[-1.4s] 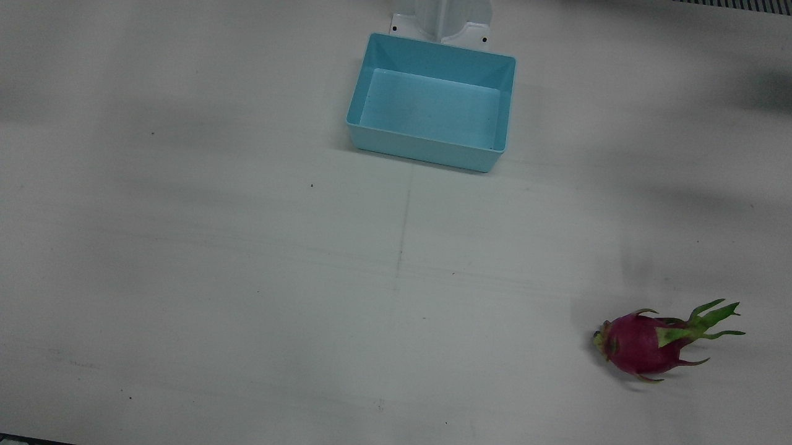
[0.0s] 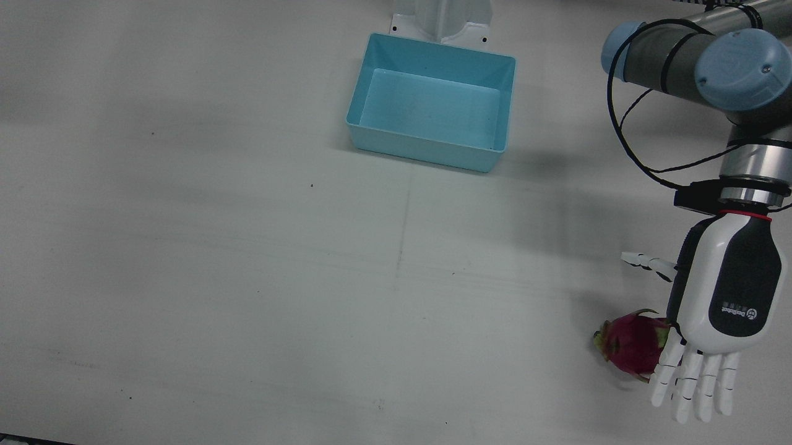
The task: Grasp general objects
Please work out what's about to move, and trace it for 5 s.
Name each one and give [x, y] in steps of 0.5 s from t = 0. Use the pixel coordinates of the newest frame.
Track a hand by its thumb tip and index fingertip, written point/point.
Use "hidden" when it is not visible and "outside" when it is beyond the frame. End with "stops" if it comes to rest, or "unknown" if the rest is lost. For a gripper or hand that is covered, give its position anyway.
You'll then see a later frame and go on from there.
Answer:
five-fingered robot hand: [622, 256]/[656, 403] [673, 247]/[733, 409] [701, 241]/[776, 413] [656, 247]/[708, 407] [611, 253]/[640, 402] [613, 268]/[641, 405] [616, 284]/[645, 409] [618, 291]/[644, 405] [619, 294]/[641, 398] [622, 297]/[642, 391] [627, 299]/[651, 385]

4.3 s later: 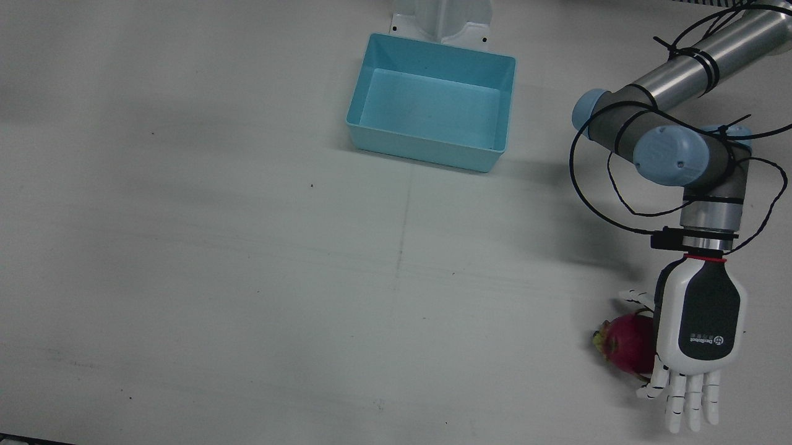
pink dragon fruit: [653, 340] [656, 340] [658, 341] [699, 339] [665, 304] [595, 256] [528, 182] [490, 136] [466, 102] [442, 69] [442, 74]
five-fingered robot hand: [620, 295]/[639, 393] [625, 298]/[647, 388] [630, 301]/[656, 382] [658, 298]/[692, 386] [627, 258]/[645, 352] [570, 205]/[560, 302] [520, 143]/[490, 224] [492, 102]/[449, 167] [475, 70]/[422, 122] [457, 38]/[395, 78] [448, 38]/[391, 76]

